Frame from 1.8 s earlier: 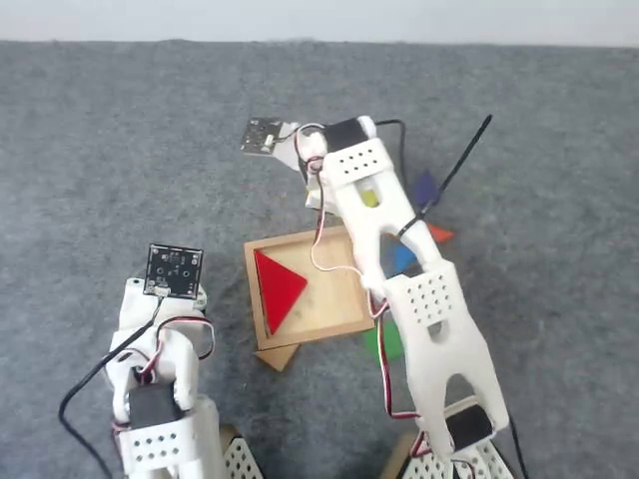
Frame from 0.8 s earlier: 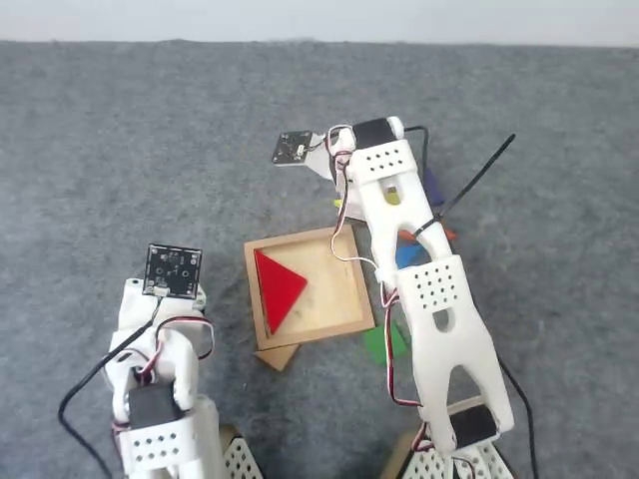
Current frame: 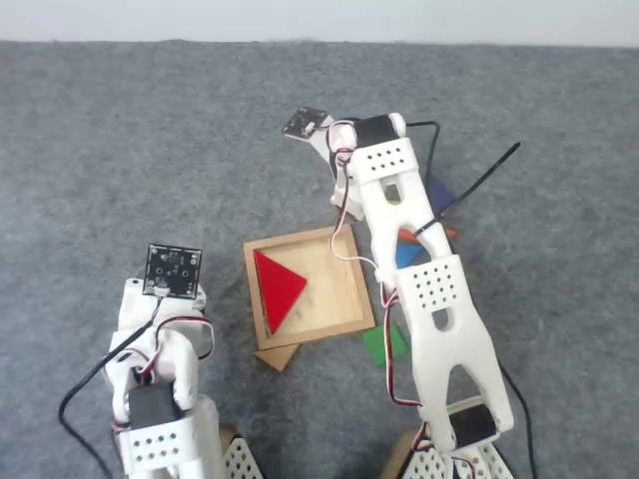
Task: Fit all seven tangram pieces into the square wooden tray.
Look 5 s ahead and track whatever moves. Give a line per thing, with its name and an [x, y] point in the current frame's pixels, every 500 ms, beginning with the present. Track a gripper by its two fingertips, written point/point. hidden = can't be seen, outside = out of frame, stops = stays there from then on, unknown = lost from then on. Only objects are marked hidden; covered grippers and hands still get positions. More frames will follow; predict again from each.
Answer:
yellow triangle: [380, 209] [383, 211] [383, 211] [384, 211] [384, 214] [384, 215] [384, 216] [383, 218] [377, 226] [379, 231] [384, 261]
right gripper: [365, 216]/[389, 193] [375, 223]/[387, 194] [399, 236]/[401, 198] [391, 239]/[392, 200] [386, 243]/[387, 202] [384, 245]/[384, 203] [382, 246]/[381, 204] [381, 247]/[380, 205] [378, 249]/[377, 211] [378, 248]/[378, 211] [378, 242]/[380, 211]

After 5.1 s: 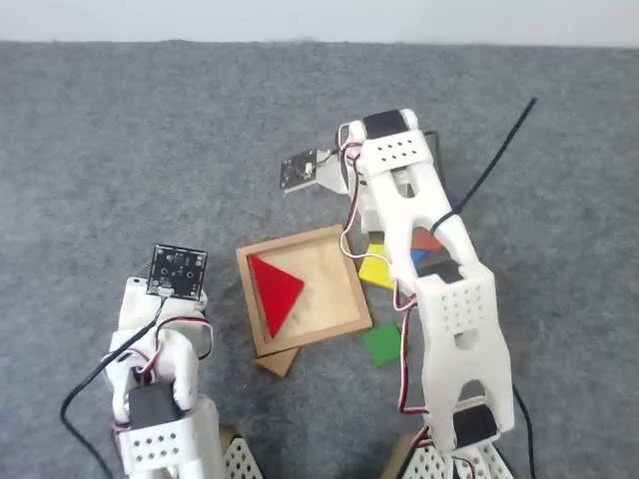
yellow triangle: [385, 266] [385, 268] [395, 265] [412, 258] [409, 257] [415, 256] [414, 256] [413, 256] [412, 256] [407, 258] [401, 259]
orange parallelogram: [426, 239] [426, 239] [429, 239] [439, 234] [439, 234] [439, 234] [441, 238] [444, 242] [446, 246] stops
blue triangle: [410, 256] [410, 256] [416, 256] [435, 253] [433, 254] [431, 256] [431, 259] [430, 262] [429, 265] stops
right gripper: [378, 241]/[380, 211] [371, 249]/[382, 219] [376, 258]/[396, 229] [389, 254]/[411, 229] [379, 262]/[403, 235] [378, 279]/[405, 243] [381, 277]/[408, 243] [384, 275]/[410, 243] [387, 273]/[411, 243] [388, 273]/[411, 245] [387, 274]/[407, 248]

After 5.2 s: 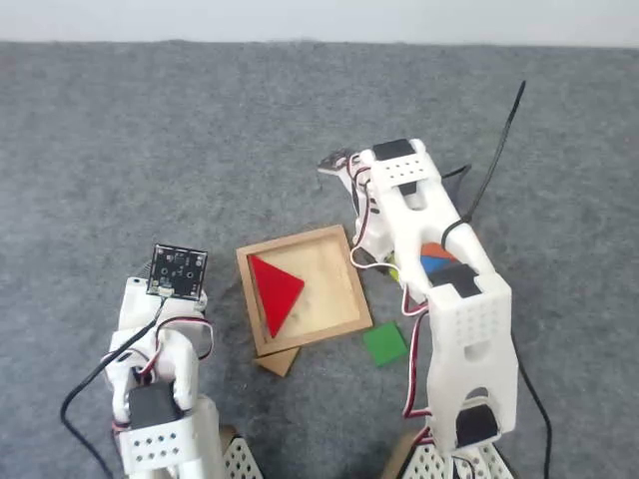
yellow triangle: [401, 259] [393, 246] [358, 248] [313, 267] [313, 270] [313, 267] [313, 266] [308, 261] [304, 255] [303, 252] [289, 254]
left gripper: [171, 311]/[185, 313] [171, 311]/[185, 313] [161, 312]/[175, 313] [145, 313]/[159, 311] stops
right gripper: [387, 272]/[407, 247] [377, 256]/[398, 233] [351, 261]/[363, 237] [322, 287]/[318, 256] [323, 283]/[317, 253] [328, 279]/[326, 251] [356, 296]/[366, 272] [350, 281]/[357, 262] [343, 266]/[349, 251] [328, 258]/[334, 245] [299, 257]/[306, 245]

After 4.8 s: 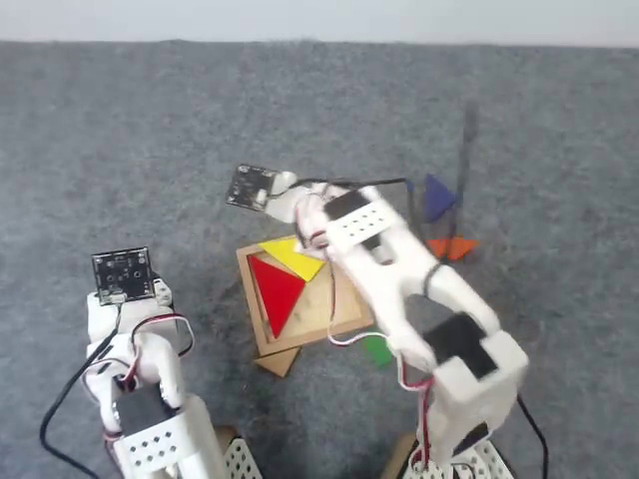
right gripper: [316, 255]/[323, 243] [300, 257]/[306, 245] [307, 252]/[313, 240] [302, 251]/[309, 239] [314, 256]/[321, 244] [327, 261]/[334, 249] [374, 268]/[383, 258] [390, 306]/[400, 297] [381, 335]/[391, 325] [393, 325]/[403, 317] [435, 278]/[448, 275]

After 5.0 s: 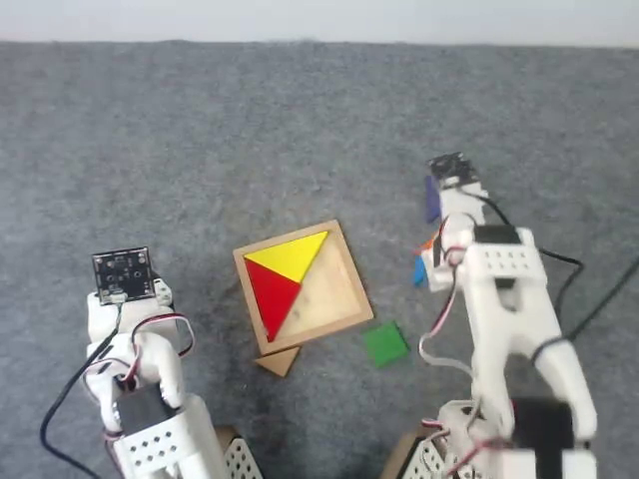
yellow triangle: [291, 255] [291, 255] [291, 255] [291, 255] [291, 255] [293, 253] [298, 250] [303, 246] stops
red triangle: [272, 294] [272, 294] [272, 294] [272, 294] [272, 294] [271, 290] [271, 282] [271, 275] stops
left gripper: [145, 313]/[159, 311] [145, 313]/[159, 311] [152, 310]/[166, 310] [190, 314]/[204, 318] [235, 321]/[249, 330] [250, 318]/[264, 329] [244, 310]/[257, 320] [238, 302]/[251, 311] [237, 324]/[254, 337] [258, 344]/[270, 376] [267, 346]/[281, 384]
right gripper: [435, 278]/[448, 275] [439, 230]/[452, 234] [468, 220]/[481, 225] [483, 229]/[495, 234] [494, 244]/[507, 248] [497, 250]/[510, 254] [494, 251]/[507, 255] stops

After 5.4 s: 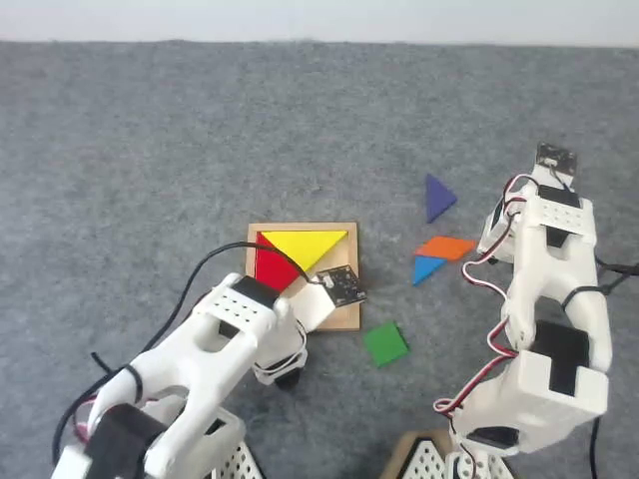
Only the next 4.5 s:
yellow triangle: [304, 245] [305, 243] [305, 242] [299, 222] [296, 213] [296, 213] [296, 213] [295, 211] stops
square wooden tray: [303, 276] [304, 274] [305, 273] [304, 254] [304, 244] [304, 244] [304, 244] [303, 243] [302, 240] [301, 237]
red triangle: [271, 273] [272, 271] [272, 270] [272, 258] [273, 250] [273, 250] [273, 250] [272, 250] stops
left gripper: [272, 345]/[288, 383] [275, 341]/[289, 379] [278, 336]/[286, 362] [285, 305]/[299, 323] [273, 286]/[295, 302] [291, 306]/[319, 332] [294, 306]/[321, 332] [301, 302]/[326, 325] [306, 295]/[329, 315] [309, 290]/[329, 309]

